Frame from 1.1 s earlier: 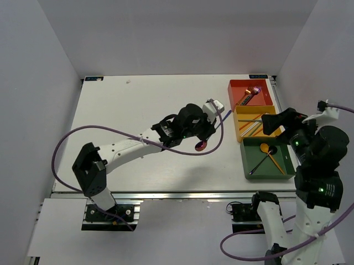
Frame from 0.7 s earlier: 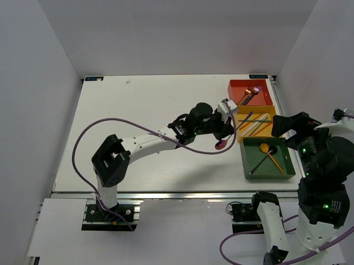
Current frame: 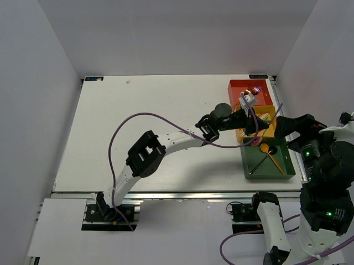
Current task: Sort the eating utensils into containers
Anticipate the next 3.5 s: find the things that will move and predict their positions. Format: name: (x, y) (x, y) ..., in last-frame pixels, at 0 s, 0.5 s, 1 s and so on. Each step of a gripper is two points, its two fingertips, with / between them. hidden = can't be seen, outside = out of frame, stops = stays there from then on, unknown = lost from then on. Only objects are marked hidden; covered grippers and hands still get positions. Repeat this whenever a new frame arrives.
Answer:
iridescent metal spoon: (267, 126) (269, 137) (270, 141) (266, 151) (264, 156) stops
robot's left gripper: (269, 126)/(269, 126) (271, 137)/(271, 137) (272, 142)/(272, 142) (268, 146)/(270, 149) (259, 126)/(271, 137) (129, 91)/(148, 84) (58, 136)/(78, 121) (63, 142)/(84, 129)
robot's right gripper: (280, 115)/(300, 125) (277, 118)/(296, 127) (276, 118)/(296, 127) (276, 118)/(296, 127) (279, 113)/(299, 122) (255, 114)/(275, 119) (264, 126)/(287, 127) (262, 128)/(285, 129)

